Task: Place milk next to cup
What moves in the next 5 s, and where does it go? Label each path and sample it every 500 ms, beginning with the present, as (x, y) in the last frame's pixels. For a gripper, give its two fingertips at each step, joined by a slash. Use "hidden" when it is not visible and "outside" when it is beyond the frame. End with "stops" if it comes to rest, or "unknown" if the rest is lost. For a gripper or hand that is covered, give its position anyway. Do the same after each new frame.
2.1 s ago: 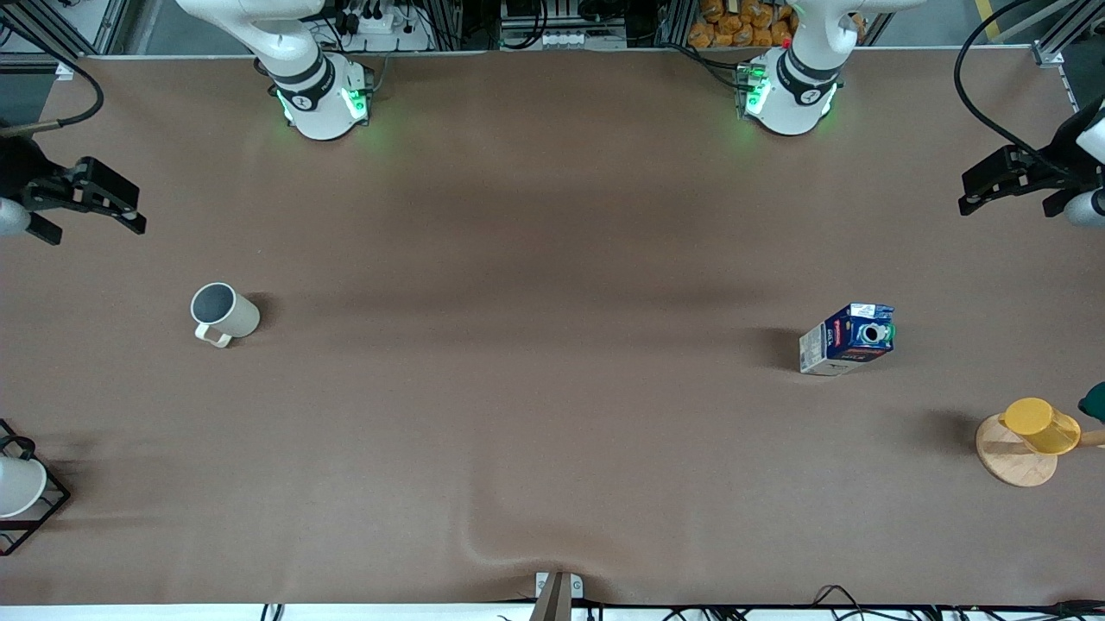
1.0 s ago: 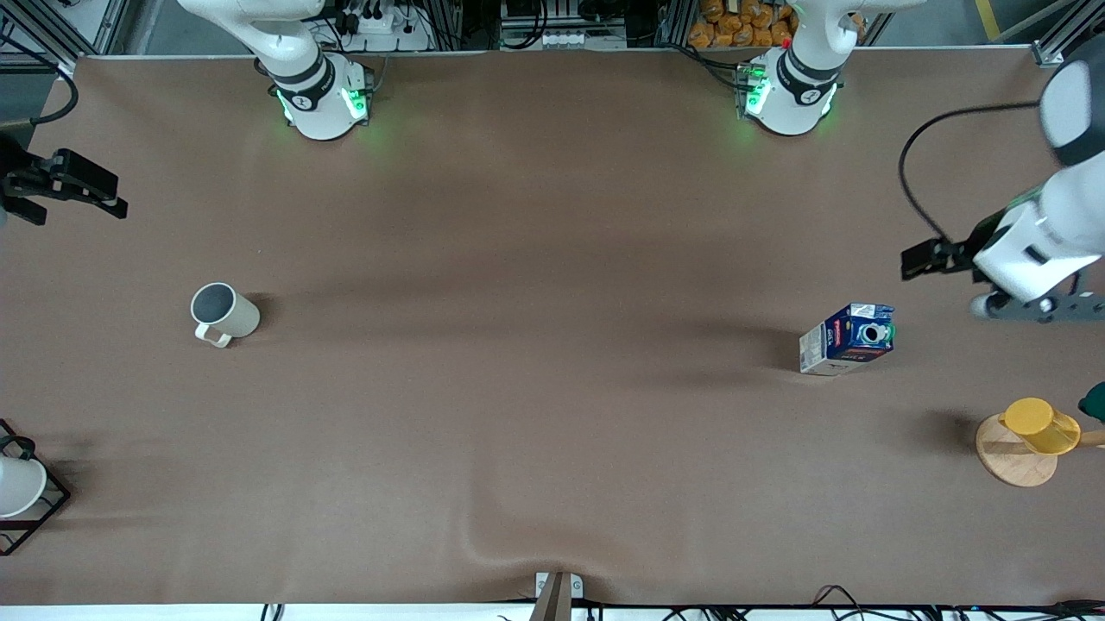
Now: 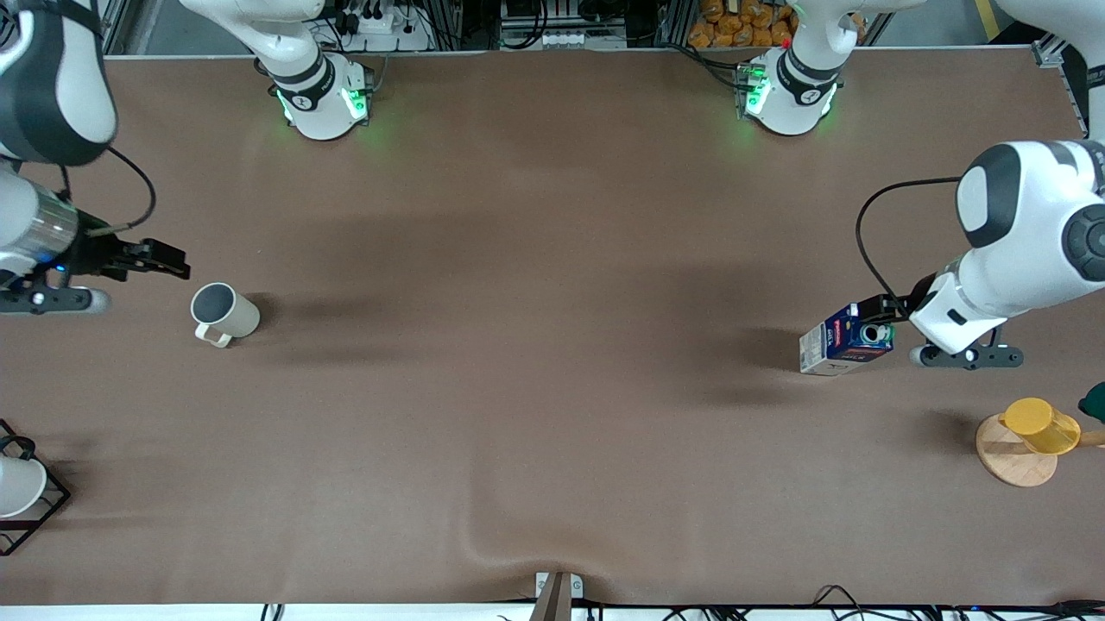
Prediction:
white mug with grey inside: (224, 314) (224, 314) (224, 314) (226, 315) (232, 318) (240, 321) (356, 306) (466, 287) (504, 299) stops
blue and white milk carton: (848, 340) (848, 340) (848, 340) (829, 338) (775, 332) (723, 325) (709, 310) (711, 301) stops
robot's left gripper: (863, 322)/(919, 322) (850, 331)/(903, 329) (846, 331)/(898, 329) (851, 332)/(887, 331) (804, 325)/(843, 327) (719, 303)/(757, 303) (709, 286)/(749, 286) (710, 277)/(751, 277) stops
robot's right gripper: (129, 275)/(187, 273) (197, 297)/(246, 297) (219, 300)/(262, 305) (230, 304)/(256, 308) (239, 314)/(241, 314) (254, 313)/(256, 313) (377, 297)/(380, 297) (485, 276)/(487, 276) (532, 299)/(534, 300) (526, 297)/(529, 297) (521, 297)/(523, 297)

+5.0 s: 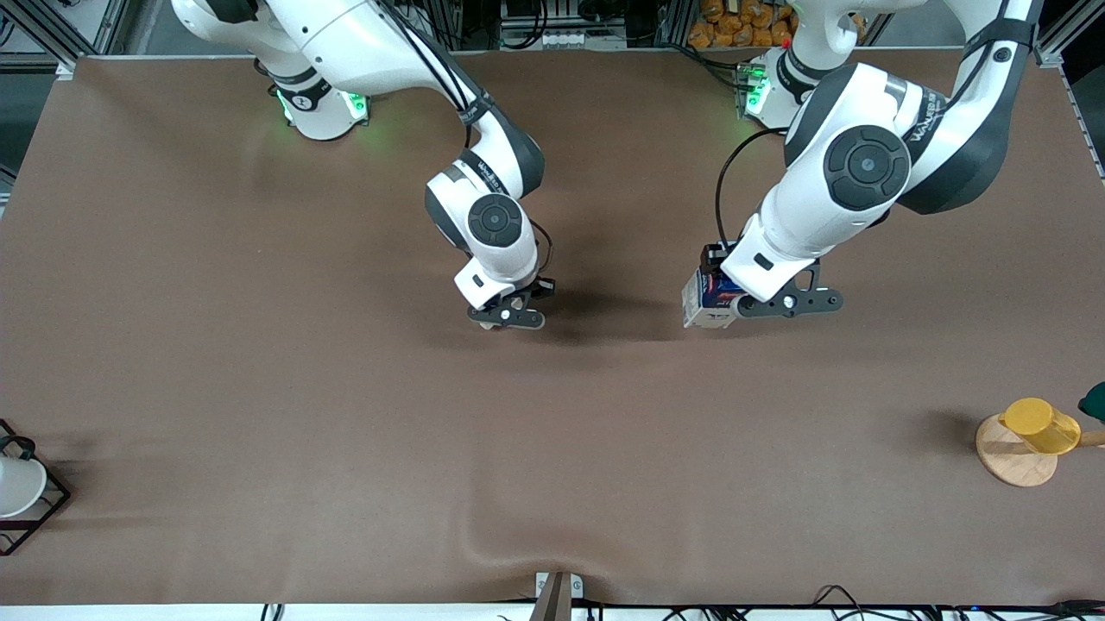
blue and white milk carton: (715, 297) (713, 293) (655, 259) (597, 226) (528, 208) (523, 217) (520, 227) (518, 228) (516, 235) stops
robot's left gripper: (714, 273)/(757, 270) (714, 272)/(757, 268) (676, 251)/(718, 246) (581, 197)/(624, 194) (505, 177)/(545, 175) (490, 191)/(527, 188) (496, 209)/(533, 205) (494, 207)/(531, 204) (492, 211)/(529, 208) (484, 207)/(525, 204) (473, 209)/(524, 205)
robot's right gripper: (521, 297)/(523, 298) (516, 299)/(532, 301) (419, 285)/(472, 291) (234, 284)/(291, 295) (97, 247)/(158, 255) (53, 244)/(118, 252) stops

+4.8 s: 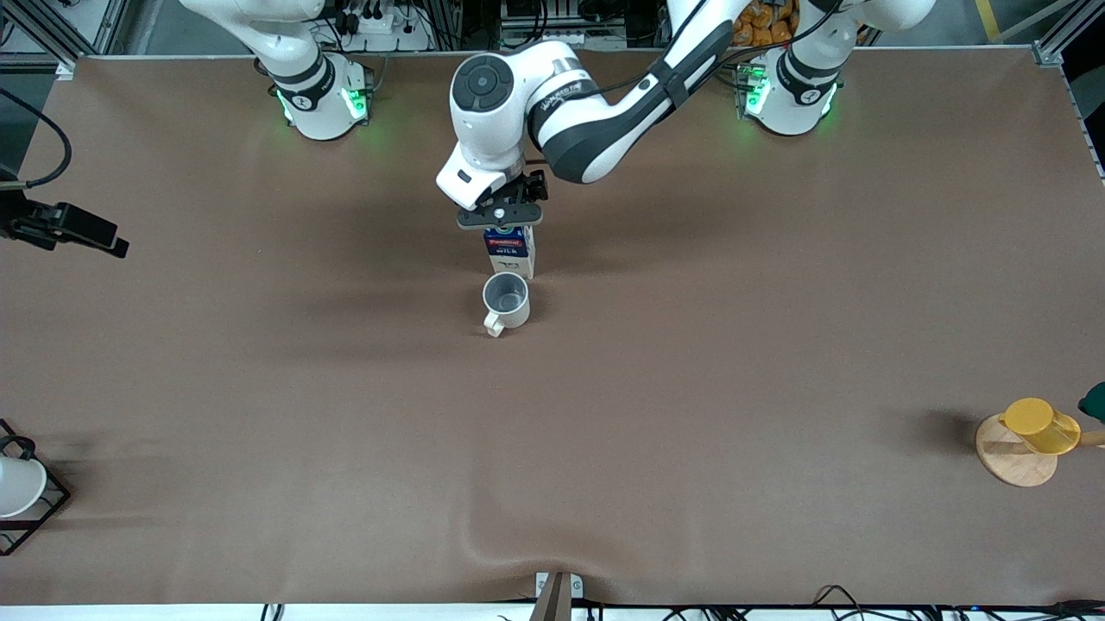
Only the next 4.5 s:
robot's left gripper: (475, 207)/(525, 204) (502, 220)/(560, 212) (657, 270)/(720, 252) (824, 272)/(894, 258) (902, 239)/(981, 230) (916, 230)/(995, 220) (923, 225)/(1002, 216) (941, 218)/(1018, 209) (936, 212)/(1012, 203) (935, 201)/(1010, 192)

